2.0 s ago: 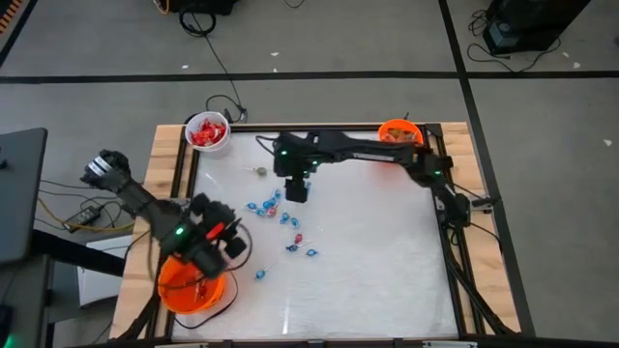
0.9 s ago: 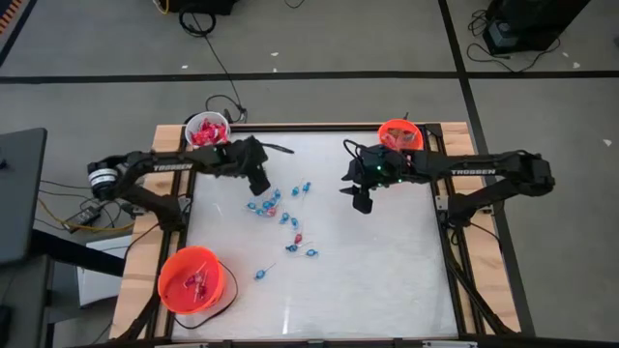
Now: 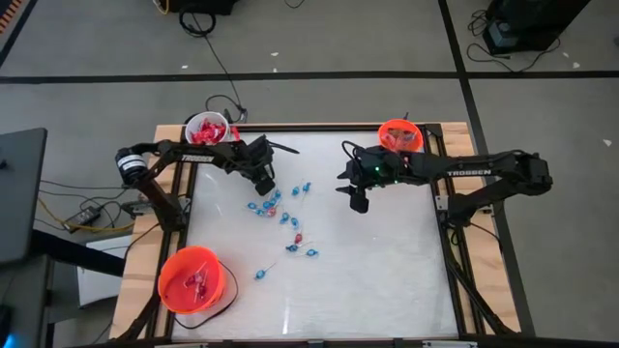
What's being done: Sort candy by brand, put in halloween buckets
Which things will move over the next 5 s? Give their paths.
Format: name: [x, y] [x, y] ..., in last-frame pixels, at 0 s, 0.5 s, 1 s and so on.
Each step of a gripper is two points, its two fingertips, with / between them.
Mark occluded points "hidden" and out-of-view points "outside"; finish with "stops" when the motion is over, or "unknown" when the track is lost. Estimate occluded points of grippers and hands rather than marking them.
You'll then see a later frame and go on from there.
robot's left gripper: [263, 174]/[263, 175] [263, 179]/[264, 180] [231, 217]/[231, 218] [203, 274]/[204, 275] [198, 275]/[200, 285] [200, 262]/[200, 272] [244, 235]/[243, 246] [269, 210]/[270, 220] [280, 195]/[282, 203] [283, 183]/[288, 191] [286, 184]/[289, 191]
robot's right gripper: [337, 190]/[338, 178] [337, 205]/[338, 194] [337, 227]/[339, 218] [332, 231]/[334, 223] [333, 231]/[335, 223] [327, 215]/[331, 205] [324, 196]/[328, 188] [317, 202]/[320, 194] [309, 192]/[309, 183] [311, 200]/[308, 188] [301, 203]/[300, 192]

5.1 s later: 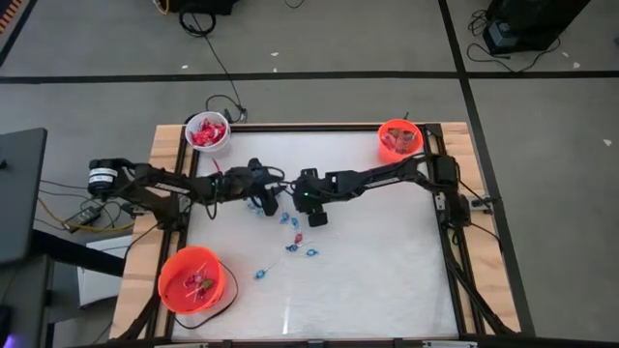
blue lollipop: hidden hidden hidden hidden hidden hidden hidden hidden [282, 186] [241, 226] [208, 260]
robot's left gripper: [285, 180]/[288, 188] [281, 168]/[285, 175] [279, 168]/[283, 175] [277, 177]/[281, 184] [281, 188]/[284, 195] [281, 192]/[284, 200] [279, 197]/[280, 201] [281, 200]/[281, 200] [270, 195]/[270, 195] [222, 221]/[222, 221] [186, 267]/[186, 267]
robot's right gripper: [302, 205]/[300, 193] [301, 204]/[299, 192] [307, 194]/[306, 183] [306, 198]/[305, 192] [302, 193]/[302, 188] [293, 191]/[293, 186] [290, 194]/[290, 189] [290, 196]/[290, 190] [301, 191]/[300, 179] [309, 188]/[307, 179] [317, 191]/[316, 184]

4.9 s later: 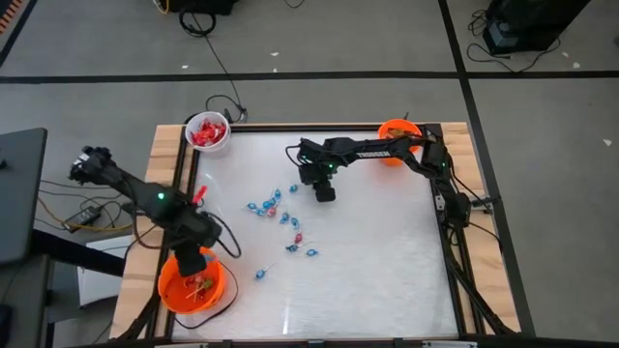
blue lollipop: [208, 258] [208, 265] [207, 272] stops
blue lollipop: [251, 206] [251, 206] [251, 206] hidden hidden hidden [233, 224] [233, 224] [233, 224] [233, 224] hidden
blue lollipop: [259, 212] [259, 212] [259, 212] hidden hidden hidden [248, 224] stops
robot's left gripper: [190, 261]/[190, 261] [183, 271]/[185, 275] [223, 217]/[227, 224] [256, 198]/[259, 205] [275, 199]/[280, 211] [272, 203]/[278, 214] [271, 205]/[275, 214] [273, 209]/[276, 215] stops
robot's right gripper: [314, 190]/[313, 183] [318, 191]/[317, 185] [314, 188]/[314, 183] [320, 189]/[321, 184] [321, 192]/[323, 187] [320, 188]/[323, 183] [321, 189]/[324, 184] [320, 193]/[323, 188] [320, 195]/[322, 190] [320, 198]/[322, 192] [320, 205]/[322, 200]

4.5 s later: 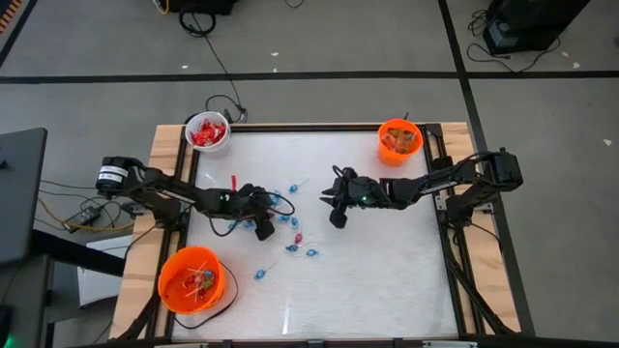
red lollipop: [270, 213] hidden hidden hidden hidden hidden [194, 270] stops
robot's left gripper: [272, 210]/[274, 215] [273, 211]/[275, 217] [241, 216]/[243, 223] [206, 242]/[207, 249] [193, 265]/[194, 273] [186, 260]/[190, 271] [226, 217]/[231, 228] [235, 214]/[240, 224] [237, 219]/[242, 227] stops
robot's right gripper: [320, 198]/[322, 192] [320, 205]/[322, 200] [318, 204]/[320, 198] [316, 209]/[318, 203] stops

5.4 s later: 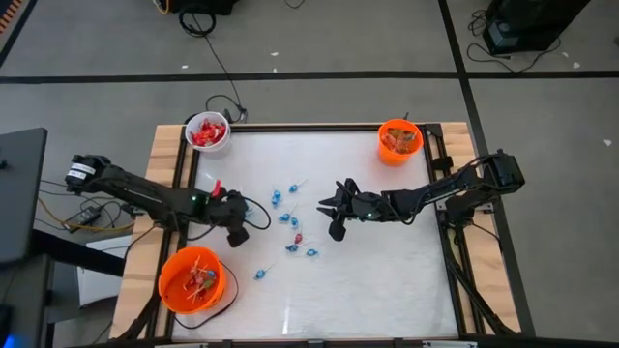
robot's left gripper: [243, 216]/[245, 221] [227, 232]/[229, 237] [204, 279]/[205, 284] [183, 282]/[188, 290] [190, 255]/[195, 265] [210, 235]/[216, 244] [247, 202]/[252, 211] [255, 191]/[259, 200] [254, 193]/[257, 201] [253, 193]/[258, 201] [247, 202]/[252, 215]
robot's right gripper: [318, 208]/[320, 203] [317, 212]/[319, 207] [317, 214]/[319, 208] [317, 219]/[318, 212] [317, 222]/[319, 216] [317, 222]/[318, 216] [317, 223]/[318, 217] [322, 231]/[323, 225] [323, 234]/[323, 227] stops

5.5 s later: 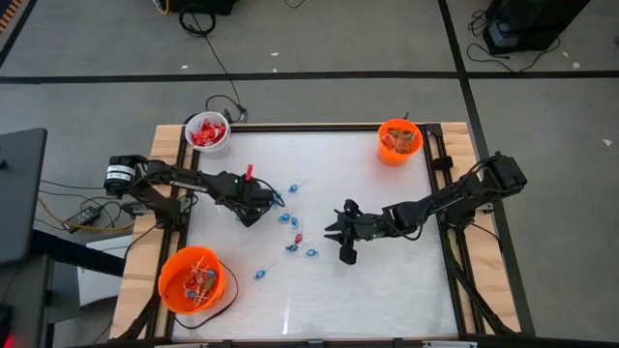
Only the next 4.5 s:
robot's left gripper: [234, 194]/[243, 205] [235, 203]/[245, 213] [244, 204]/[246, 207] [242, 207]/[245, 211] [241, 207]/[243, 209] [229, 214]/[233, 225] [239, 219]/[243, 229] [241, 229]/[241, 229] [258, 219]/[258, 219] [236, 237]/[236, 237]
robot's right gripper: [325, 236]/[325, 230] [327, 239]/[328, 233] [328, 239]/[328, 232] [331, 237]/[332, 230] [336, 240]/[338, 234] [335, 240]/[336, 234] [334, 240]/[335, 234] [333, 239]/[334, 233] [332, 236]/[333, 229] [330, 234]/[331, 228]

